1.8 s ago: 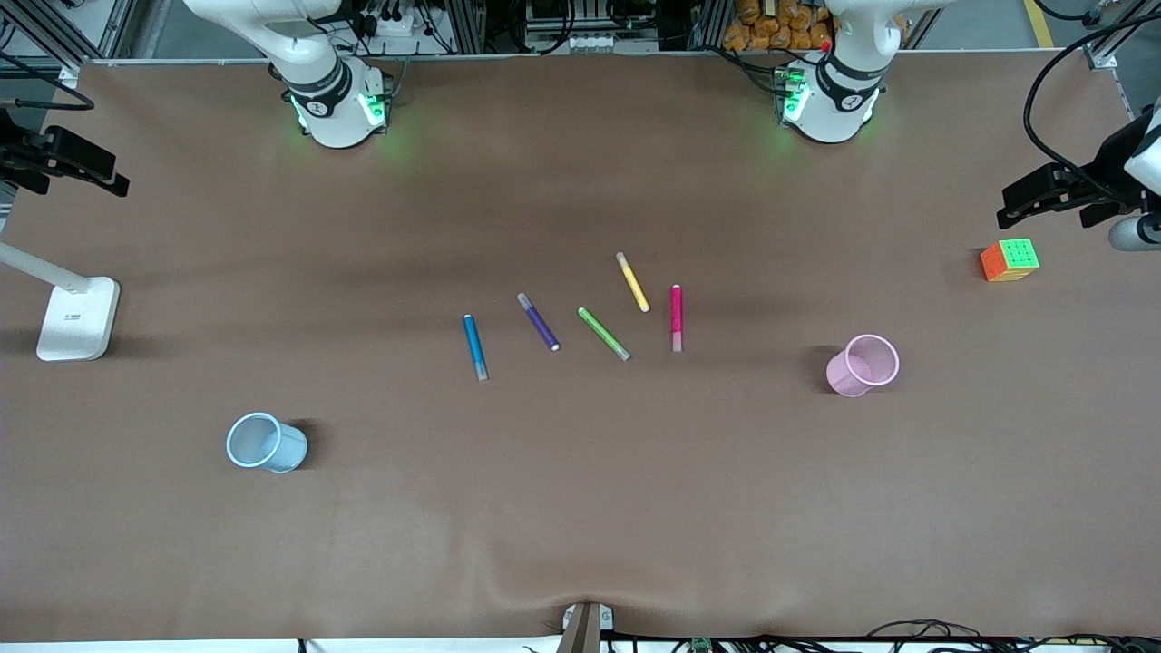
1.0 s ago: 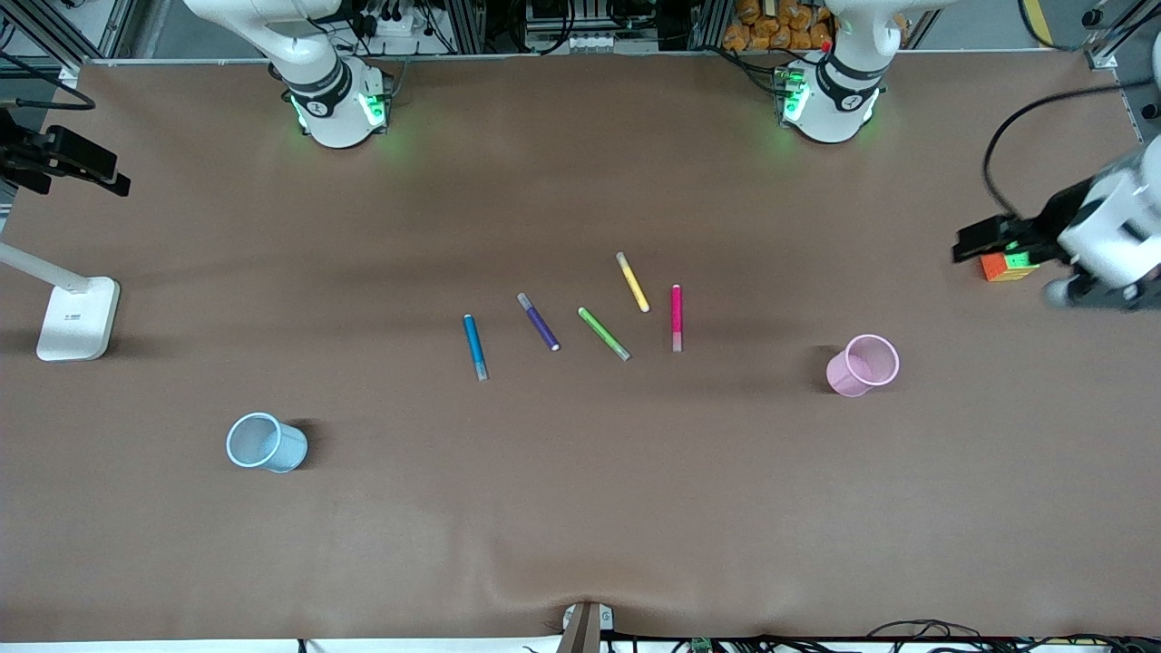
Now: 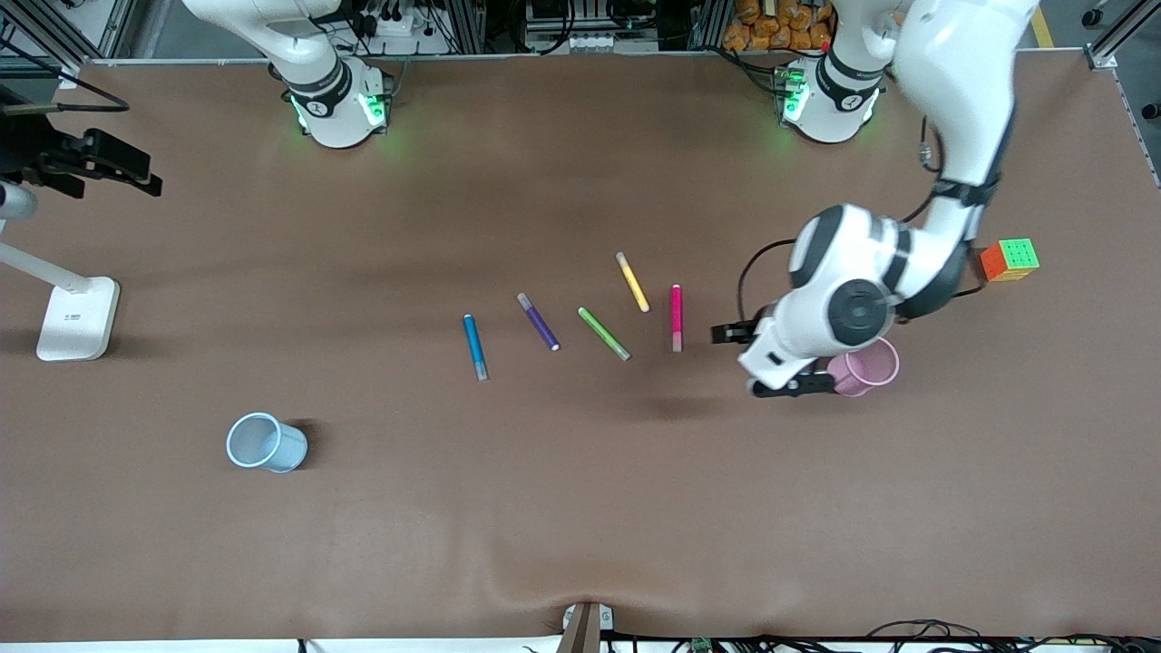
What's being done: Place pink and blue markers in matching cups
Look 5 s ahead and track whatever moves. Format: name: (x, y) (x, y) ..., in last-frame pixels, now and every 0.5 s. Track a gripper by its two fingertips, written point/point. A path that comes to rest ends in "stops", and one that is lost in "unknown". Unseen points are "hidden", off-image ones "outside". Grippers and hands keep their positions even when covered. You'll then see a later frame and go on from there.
pink marker: (677, 317) (677, 317) (677, 317) (677, 317) (733, 322) (801, 326) (849, 327) (875, 332) (894, 343) (885, 359) (900, 363)
robot's left gripper: (723, 338)/(774, 333) (673, 334)/(715, 330) (665, 335)/(696, 332) (673, 336)/(682, 335) (704, 350)/(713, 348) (808, 356)/(818, 353) (856, 359)/(866, 356) (889, 361)/(899, 356) (919, 367)/(927, 359) (915, 377)/(920, 368) (930, 381)/(936, 371)
robot's right gripper: (86, 191)/(158, 188) (121, 194)/(190, 188) (154, 196)/(223, 185) (188, 212)/(255, 199) (232, 233)/(297, 217) (266, 248)/(330, 229) (321, 272)/(381, 250) (369, 300)/(425, 276) (395, 320)/(448, 298) (441, 348)/(491, 325) (461, 376)/(506, 354)

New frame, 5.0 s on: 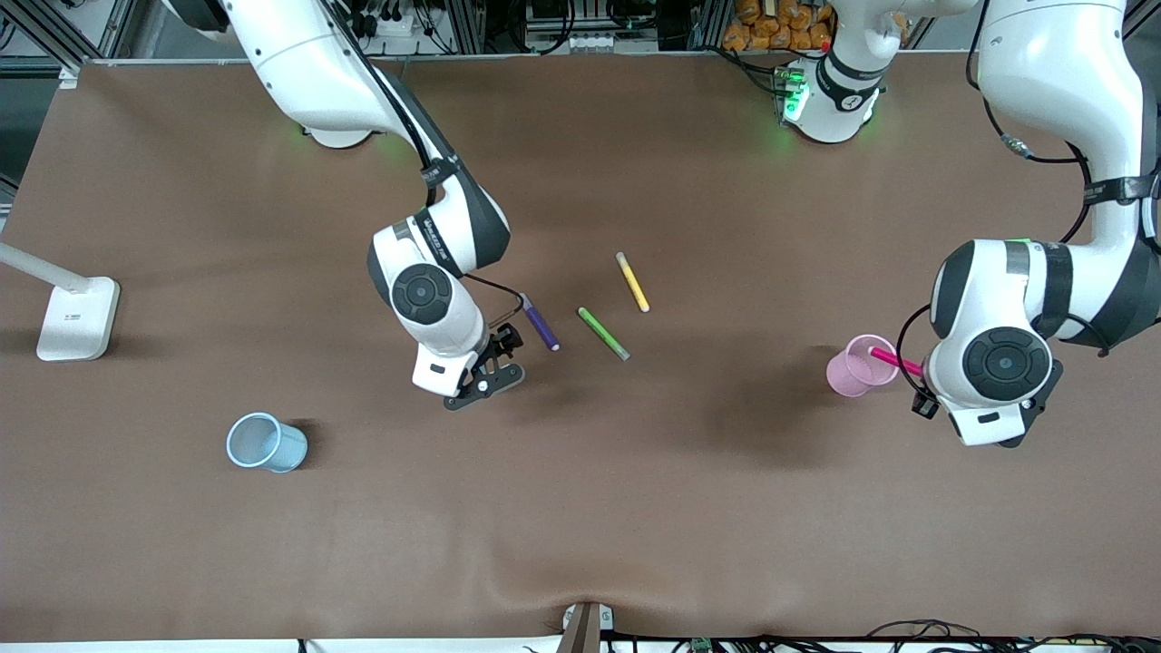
pink marker: (900, 363) hidden hidden hidden (867, 366) stops
blue marker: (475, 346) (475, 346) (475, 346) (475, 346) (475, 346) (475, 346) (475, 346) (475, 346) (475, 346) hidden (380, 418)
robot's left gripper: (931, 381)/(936, 371) (930, 383)/(935, 373) (896, 383)/(900, 374) (889, 391)/(899, 370) (906, 403)/(937, 355) (953, 387)/(1000, 343) (971, 361)/(1036, 333) (1020, 278)/(1101, 270) (1029, 218)/(1110, 215) (1018, 199)/(1099, 197) (1039, 195)/(1120, 190)
robot's right gripper: (461, 376)/(506, 354) (479, 370)/(523, 349) (458, 366)/(499, 343) (458, 373)/(501, 354) (458, 374)/(501, 356) (459, 372)/(501, 354) (459, 372)/(502, 354) (473, 368)/(493, 360) (476, 373)/(484, 369) (436, 404)/(445, 399) (384, 439)/(393, 432)

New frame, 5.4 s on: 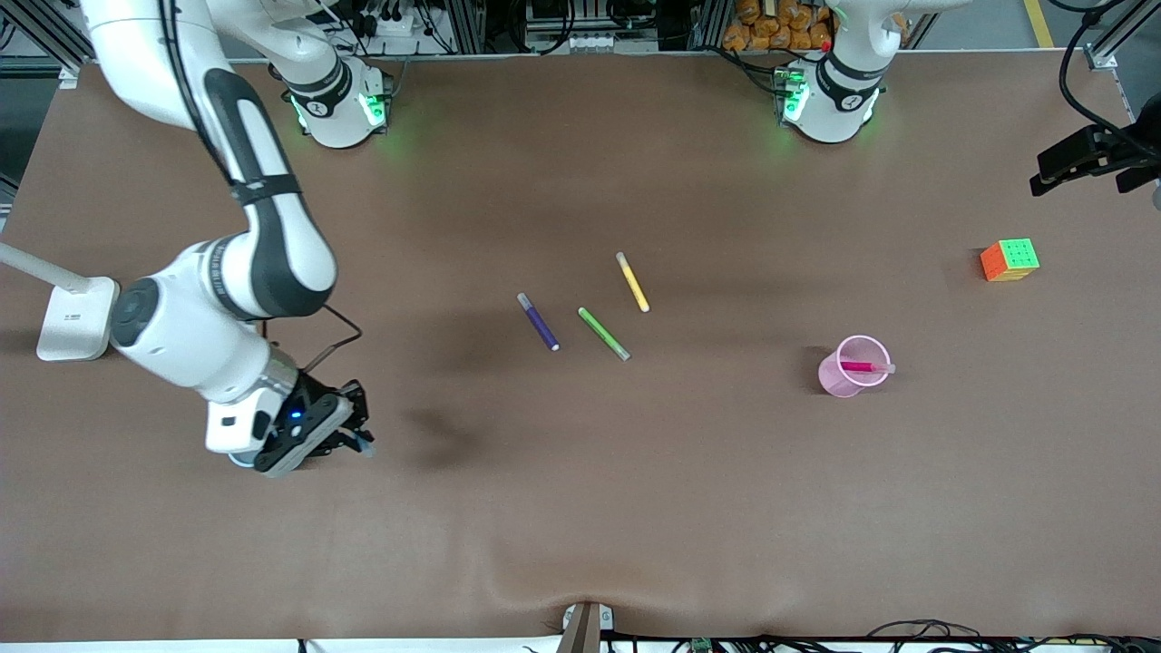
blue marker: (345, 434) (310, 451) (269, 447) (247, 438) (240, 433) (247, 436) (250, 442) stops
robot's right gripper: (360, 447)/(368, 439) (326, 466)/(335, 456) (292, 470)/(299, 459) (255, 454)/(260, 443) (262, 443)/(266, 432) (264, 442)/(268, 432) (254, 458)/(269, 420) (214, 468)/(237, 409) (173, 450)/(207, 391) (130, 386)/(186, 337) (65, 314)/(139, 291)

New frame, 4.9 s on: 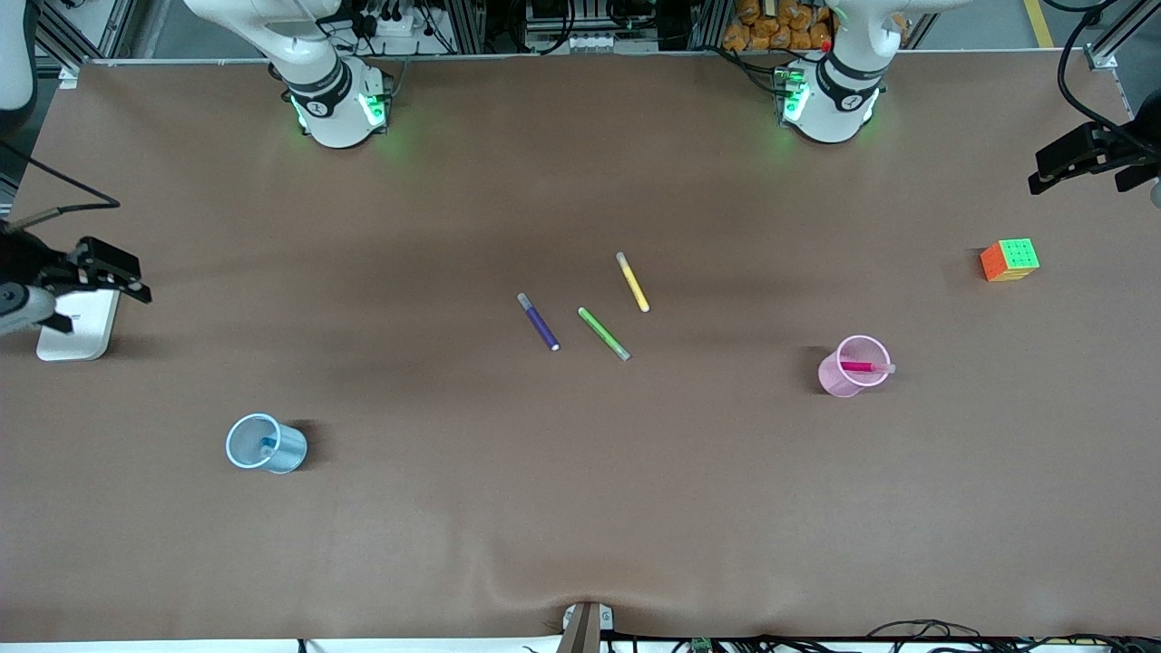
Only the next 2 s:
robot's left gripper: (1036, 194)/(1117, 190) (1036, 193)/(1117, 190) (1001, 196)/(1080, 192) (983, 209)/(1061, 204) (990, 207)/(1068, 203)
robot's right gripper: (73, 325)/(145, 297) (57, 251)/(127, 252) (59, 242)/(128, 247) (52, 233)/(123, 238) (64, 221)/(134, 224)

